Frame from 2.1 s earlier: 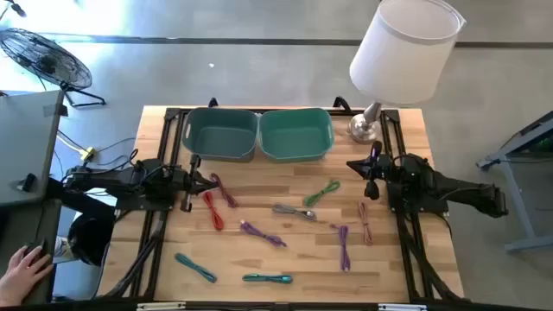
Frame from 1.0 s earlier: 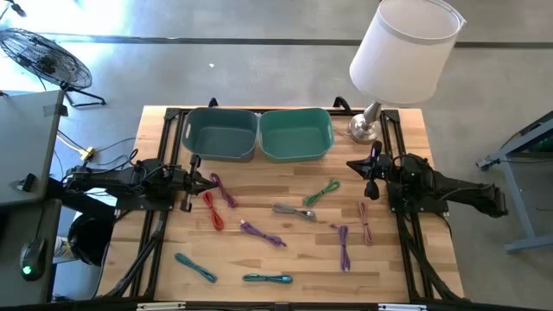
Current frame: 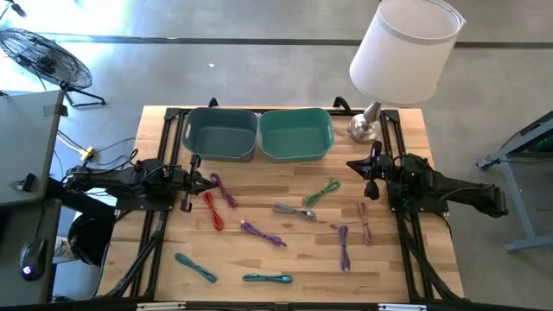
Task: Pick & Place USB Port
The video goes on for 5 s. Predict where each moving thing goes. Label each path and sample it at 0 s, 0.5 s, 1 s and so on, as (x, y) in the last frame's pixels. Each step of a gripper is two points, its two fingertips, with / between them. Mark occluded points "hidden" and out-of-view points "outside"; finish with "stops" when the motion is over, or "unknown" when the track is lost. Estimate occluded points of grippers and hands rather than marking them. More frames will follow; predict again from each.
green coiled cable: (321, 193) (321, 193) (321, 193) (321, 193) (321, 193) (321, 193) (321, 193) (321, 193) (310, 188) (290, 176) (269, 163)
robot's left gripper: (218, 187)/(218, 187) (218, 185)/(218, 185) (219, 178)/(219, 178) (216, 176)/(216, 176) (215, 177)/(214, 183) (214, 175)/(213, 182) (214, 175)/(213, 182) (214, 175)/(213, 182) (202, 166)/(201, 173) (205, 159)/(205, 167) (231, 157)/(231, 171)
robot's right gripper: (346, 164)/(346, 164) (347, 159)/(347, 159) (351, 158)/(351, 158) (355, 158)/(355, 152) (345, 185)/(343, 175) (339, 197)/(334, 188) (331, 194)/(326, 185) (330, 197)/(328, 194) (321, 193)/(320, 193) (302, 171)/(302, 170) (267, 150)/(267, 149)

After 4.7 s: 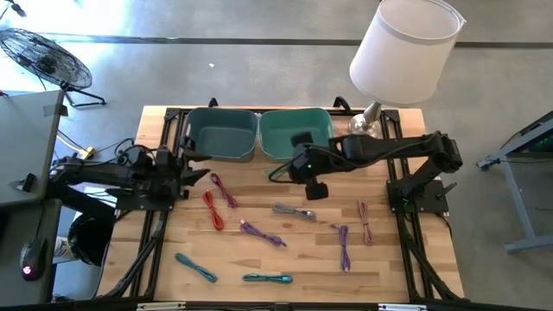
green coiled cable: (282, 171) (260, 157) (259, 165) (258, 166) (229, 150) (214, 143) (219, 149) (221, 153) stops
robot's left gripper: (213, 159)/(212, 172) (241, 156)/(242, 170) (256, 154)/(256, 169) (263, 166)/(262, 168) (245, 151)/(245, 151) (207, 137)/(207, 138) (212, 135)/(210, 142) (205, 153)/(201, 160) (219, 178)/(212, 183) (228, 185)/(222, 190) (225, 189)/(221, 195)
robot's right gripper: (290, 168)/(289, 168) (264, 157)/(263, 156) (263, 164)/(262, 164) (261, 165)/(260, 163) (271, 159)/(270, 151) (289, 155)/(290, 140) (290, 158)/(291, 142) (296, 166)/(296, 150) (298, 169)/(297, 153) stops

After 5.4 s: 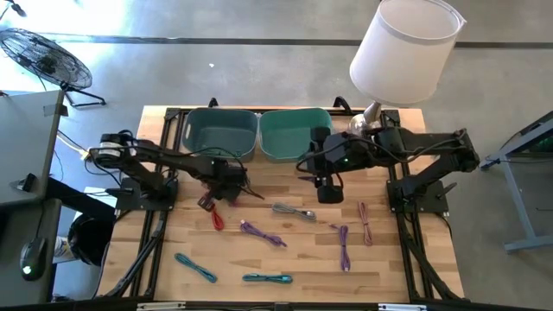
maroon coiled cable: (224, 190) (236, 176) (249, 165) (258, 159) (268, 153) (275, 149) (291, 141) (292, 143) (292, 146) stops
robot's left gripper: (223, 197)/(222, 198) (238, 194)/(238, 195) (254, 154)/(254, 155) (272, 151)/(271, 152) (276, 154)/(276, 155) (276, 153)/(275, 157) (249, 141)/(248, 153) (223, 139)/(224, 149) (220, 147)/(220, 156) (219, 149)/(218, 158) (216, 155)/(215, 164)
robot's right gripper: (299, 179)/(297, 163) (303, 182)/(301, 165) (290, 170)/(290, 153) (278, 169)/(277, 151) (274, 166)/(273, 152) (271, 163)/(271, 162) (302, 143)/(302, 142) (306, 135)/(307, 130) (307, 176)/(306, 160) (302, 204)/(299, 187) (292, 218)/(291, 202)

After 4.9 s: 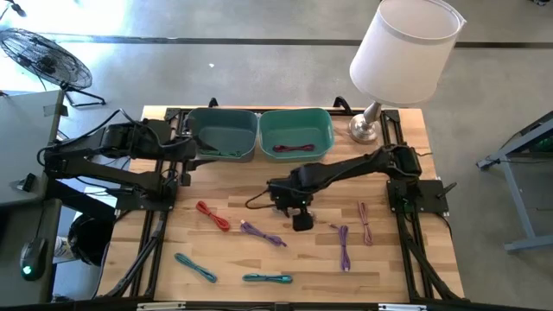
gray coiled cable: (295, 212) (295, 212) (295, 208) (296, 204) (297, 196) (295, 172) (293, 149) (292, 140) stops
robot's left gripper: (217, 151)/(216, 160) (212, 165)/(210, 173) (211, 168)/(208, 177) (211, 169)/(208, 178) (211, 169)/(208, 178) (211, 163)/(208, 171) (207, 165)/(204, 173) (204, 166)/(201, 175) stops
robot's right gripper: (296, 220)/(294, 203) (288, 215)/(291, 199) (291, 219)/(295, 203) (295, 207)/(295, 206) (300, 191)/(301, 190) (307, 139)/(307, 138) (302, 147)/(307, 135) (325, 205)/(335, 194) (333, 233)/(349, 226) (338, 251)/(353, 245) (340, 257)/(354, 250)

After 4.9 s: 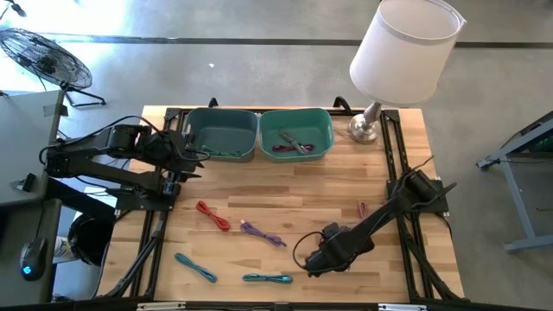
purple coiled cable: (343, 247) (332, 235) (322, 222) (296, 195) (271, 172) (265, 175) (254, 169) (208, 140) (217, 147) stops
robot's left gripper: (204, 168)/(201, 176) (204, 169)/(201, 177) (209, 173)/(206, 182) (231, 171)/(227, 181) (258, 176)/(251, 190) (274, 176)/(266, 189) (271, 175)/(270, 177) (216, 138)/(215, 139) (206, 136)/(205, 141) (203, 140)/(199, 150) (199, 179)/(193, 188)
robot's right gripper: (340, 256)/(354, 249) (340, 259)/(348, 255) (329, 235)/(329, 235) (290, 193)/(290, 192) (274, 183)/(274, 182) (267, 185)/(267, 184) (268, 186)/(268, 182) (288, 185)/(289, 172) (291, 184)/(292, 171) (294, 185)/(295, 172) (296, 182)/(296, 169)

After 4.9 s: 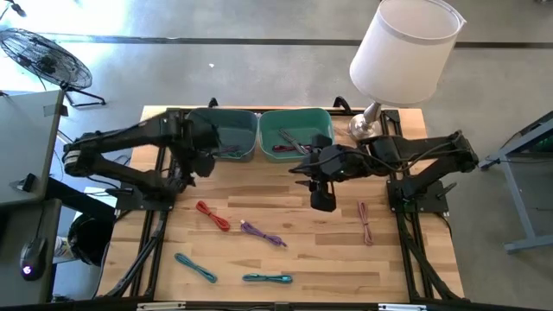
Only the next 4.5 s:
red coiled cable: (213, 216) (213, 216) (213, 216) (214, 215) (215, 214) (227, 183) (223, 132) (220, 118) (219, 131) (219, 144)
robot's left gripper: (200, 177)/(194, 186) (207, 196)/(202, 205) (207, 202)/(203, 211) (208, 206)/(205, 215) (203, 214)/(203, 215) (212, 185)/(212, 186) (210, 112)/(210, 113) (206, 123)/(206, 125) (211, 128)/(210, 134) (210, 169)/(206, 174)
robot's right gripper: (296, 183)/(296, 171) (296, 180)/(296, 168) (296, 183)/(296, 171) (296, 184)/(296, 173) (298, 184)/(297, 173) (298, 180)/(298, 169) (296, 172)/(297, 161) (298, 165)/(299, 155) (300, 166)/(300, 156) (300, 175)/(301, 164)

